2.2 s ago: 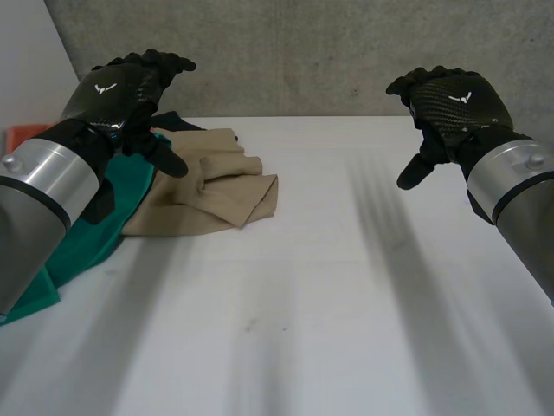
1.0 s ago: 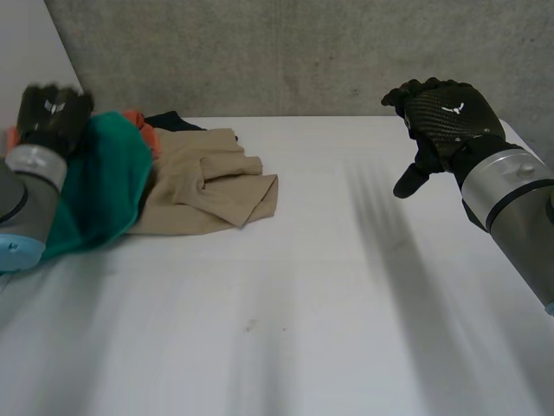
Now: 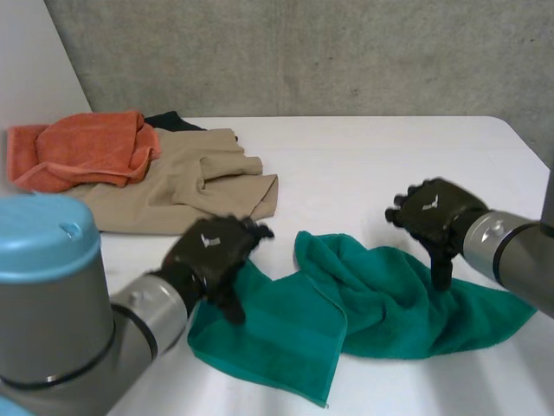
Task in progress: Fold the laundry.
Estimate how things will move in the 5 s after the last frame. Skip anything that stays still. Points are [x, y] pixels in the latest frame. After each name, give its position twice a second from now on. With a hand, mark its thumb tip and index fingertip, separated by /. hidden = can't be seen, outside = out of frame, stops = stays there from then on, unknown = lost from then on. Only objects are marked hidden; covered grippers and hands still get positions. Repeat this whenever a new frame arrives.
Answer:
green towel: [351, 308] [354, 306] [357, 303] [358, 216] [338, 210] [326, 214] [338, 92] [349, 203] [352, 241] [354, 244] [356, 246]
left robot hand: [239, 320]/[272, 234] [272, 328]/[300, 264] [305, 336]/[329, 295] [263, 127]/[274, 90] [253, 75]/[263, 43] [259, 60]/[269, 27] [211, 28]/[217, 5] [222, 216]/[235, 176] [224, 261]/[237, 221] [220, 257]/[230, 222] [216, 252]/[222, 223]
right robot hand: [441, 287]/[388, 215] [436, 293]/[391, 237] [430, 299]/[395, 259] [411, 252]/[382, 201] [394, 289]/[360, 222] [390, 256]/[377, 208] [450, 124]/[441, 82] [440, 242]/[416, 202] [444, 280]/[421, 244] [459, 280]/[440, 248] [473, 281]/[459, 252]

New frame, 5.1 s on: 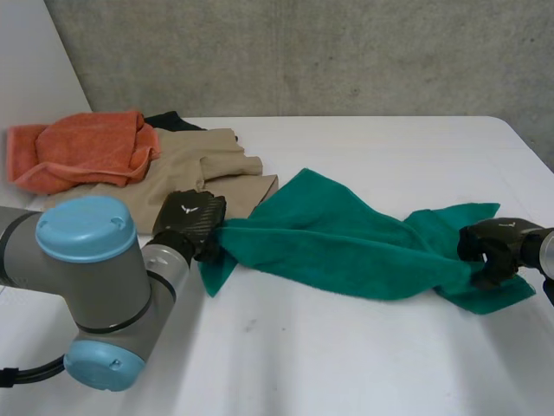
green towel: [357, 247] [354, 216] [351, 123] [335, 132] [325, 194] [322, 211] [333, 262] [345, 269] [341, 259] stops
left robot hand: [215, 251]/[221, 224] [184, 166]/[200, 128] [169, 53]/[182, 33] [184, 117]/[197, 96] [189, 229]/[205, 198] [173, 256]/[190, 225] [153, 336]/[176, 301] [179, 270]/[199, 243] [202, 212]/[223, 177] [196, 199]/[214, 159] [184, 193]/[198, 151]
right robot hand: [476, 281]/[463, 253] [533, 185]/[524, 146] outside [469, 206]/[449, 169] [486, 239]/[465, 200] [499, 262]/[477, 224] [541, 312]/[522, 281] [535, 272]/[506, 240] [494, 222]/[472, 185] [494, 240]/[470, 193] [505, 275]/[476, 215]

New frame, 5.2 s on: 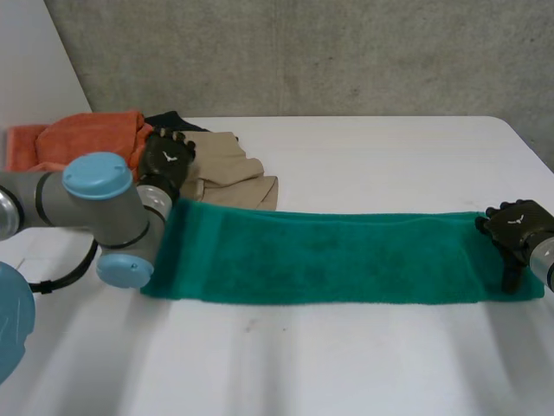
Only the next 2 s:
green towel: [339, 257] [339, 257] [377, 260] [345, 250] [326, 262]
left robot hand: [179, 191]/[191, 147] [172, 209]/[189, 148] [166, 217]/[186, 146] [164, 215]/[184, 137] [210, 228]/[238, 147]
right robot hand: [509, 289]/[479, 224] [518, 288]/[498, 241] outside [299, 230]/[275, 208] [342, 243]/[308, 180]

